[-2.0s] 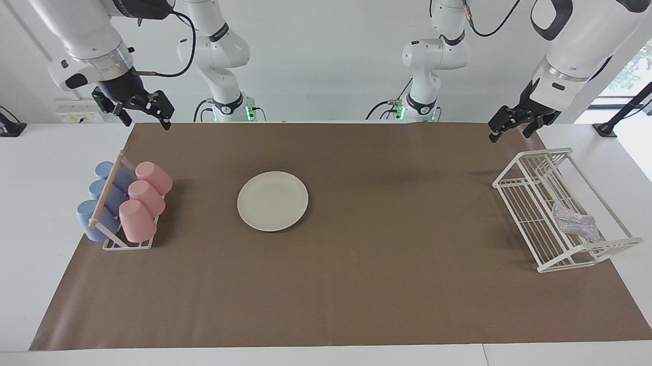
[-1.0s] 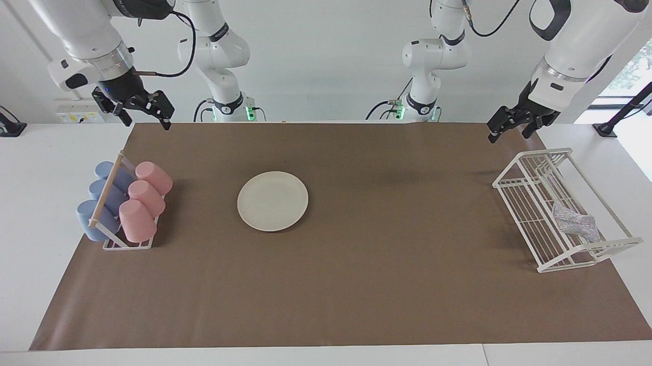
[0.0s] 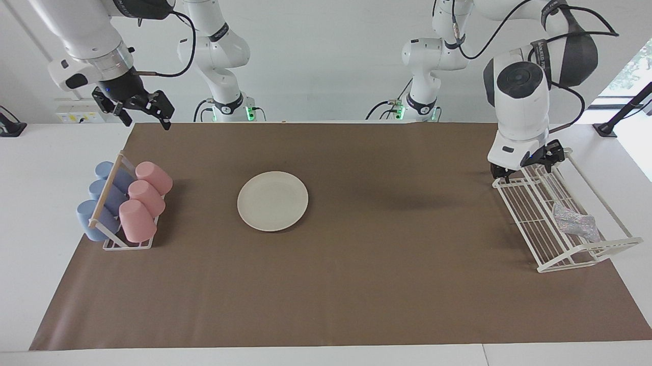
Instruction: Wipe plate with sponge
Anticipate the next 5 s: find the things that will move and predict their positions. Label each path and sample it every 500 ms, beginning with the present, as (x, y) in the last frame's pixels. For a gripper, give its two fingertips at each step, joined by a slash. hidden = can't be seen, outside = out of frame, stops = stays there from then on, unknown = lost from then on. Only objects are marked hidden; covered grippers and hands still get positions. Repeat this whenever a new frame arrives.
silver mesh sponge: (576, 223) (576, 223) (576, 223) (577, 223) (583, 225) (584, 226) (587, 225) (599, 218) (557, 194) (489, 169) (440, 154)
robot's left gripper: (510, 181)/(548, 171) (524, 198)/(563, 188) (539, 212)/(578, 205) (543, 219)/(581, 212) (560, 219)/(575, 217) (567, 219)/(569, 218) (574, 218)/(576, 218) (589, 208)/(591, 208) (560, 181)/(562, 180) (495, 156)/(496, 156) (453, 143)/(453, 143)

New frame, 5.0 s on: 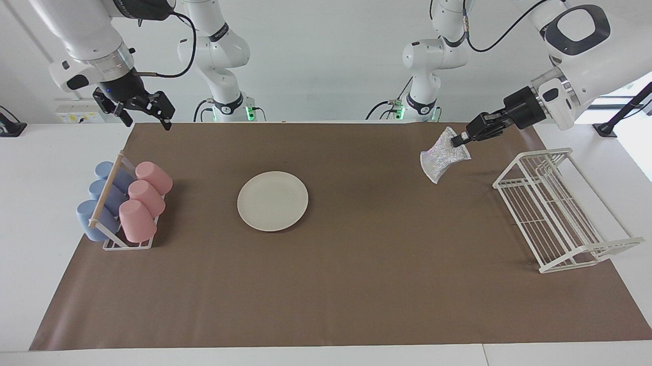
silver mesh sponge: (444, 155) (395, 147) (366, 145) (357, 143) (352, 142) (353, 145) (354, 145) (356, 145) (356, 145) (355, 145) (349, 150)
robot's left gripper: (456, 143)/(457, 143) (410, 135)/(410, 136) (381, 136)/(381, 137) (369, 134)/(369, 135) (366, 133)/(366, 134) (367, 134)/(367, 135) (368, 135)/(368, 136) (370, 136)/(370, 137) (371, 136)/(371, 137) (370, 136)/(370, 137) (373, 129)/(374, 144)
robot's right gripper: (131, 124)/(167, 128) (148, 124)/(180, 130) (215, 123)/(232, 139) (295, 137)/(297, 163) (349, 140)/(355, 165) (350, 136)/(358, 161) (346, 136)/(355, 161) (346, 135)/(355, 160) (349, 136)/(357, 155) (353, 145)/(354, 149) (346, 151)/(347, 154)

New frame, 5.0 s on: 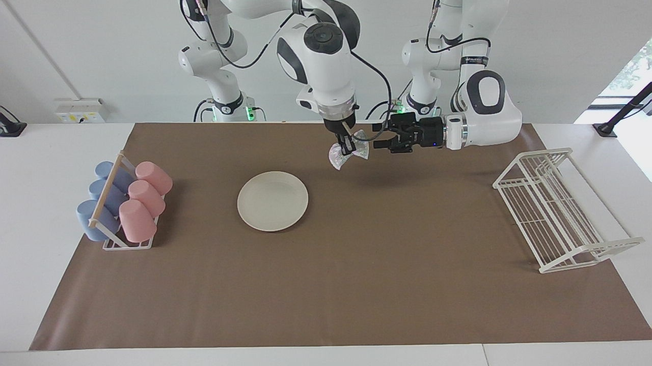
silver mesh sponge: (348, 150) (296, 190) (289, 196) (277, 198) (267, 200) (292, 197) (289, 199) (256, 204) (271, 202) (279, 193) (287, 177)
robot's left gripper: (374, 128)/(374, 144) (386, 133)/(390, 150) (411, 138)/(429, 148) (457, 149)/(485, 150) (475, 149)/(506, 148) (476, 149)/(507, 147) (476, 149)/(507, 147) (474, 150)/(505, 146) (474, 150)/(504, 147) (465, 148)/(493, 147) (452, 145)/(472, 147)
robot's right gripper: (344, 152)/(345, 155) (293, 190)/(293, 193) (287, 200)/(288, 202) (273, 200)/(274, 203) (259, 203)/(259, 205) (289, 200)/(289, 202) (287, 201)/(288, 203) (255, 206)/(255, 208) (266, 205)/(267, 207) (294, 201)/(294, 203) (285, 177)/(285, 179)

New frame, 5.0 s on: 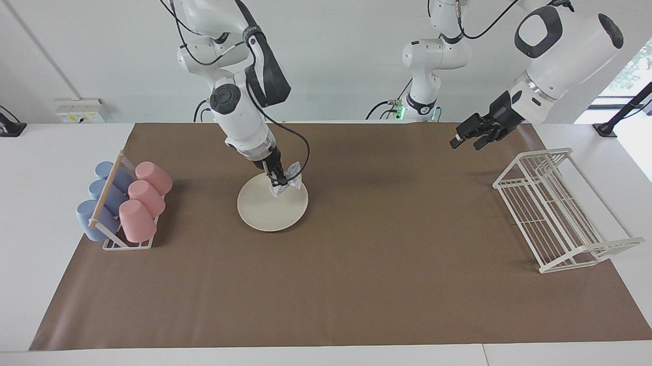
silver mesh sponge: (285, 180) (307, 147) (308, 133) (306, 137) (305, 139) (305, 139) (305, 139) (311, 140) (342, 147) (403, 158) (471, 166)
robot's left gripper: (454, 145)/(475, 147) (423, 140)/(433, 150) (377, 142)/(382, 157) (342, 133)/(347, 148) (319, 130)/(326, 145) (317, 137)/(319, 140) (318, 138)/(318, 139) (319, 138)/(320, 139) (353, 151)/(354, 151) (409, 157)/(410, 157) (470, 159)/(472, 159)
robot's right gripper: (284, 181)/(285, 183) (306, 149)/(307, 152) (306, 135)/(307, 137) (302, 139)/(303, 142) (302, 140)/(303, 142) (302, 140)/(303, 142) (302, 139)/(303, 143) (283, 126)/(297, 147) (221, 122)/(249, 135) (146, 135)/(180, 139) (144, 135)/(179, 139)

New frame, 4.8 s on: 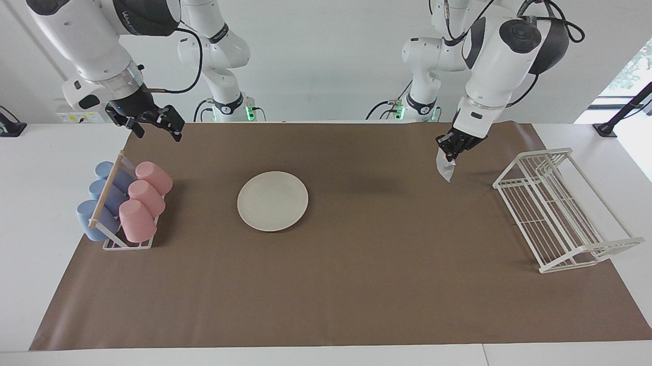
silver mesh sponge: (446, 164) (517, 169) (556, 189) (576, 204) (568, 207) stops
robot's left gripper: (449, 159)/(450, 159) (513, 163)/(515, 162) (564, 188)/(565, 187) (563, 205)/(565, 204) (557, 209)/(558, 208) (545, 216)/(567, 203) (527, 221)/(558, 202) (526, 208)/(551, 189) (504, 151)/(534, 142) (485, 140)/(517, 136) (481, 134)/(512, 131)
robot's right gripper: (143, 135)/(178, 139) (139, 138)/(174, 141) (125, 137)/(163, 139) (126, 134)/(163, 136) stops

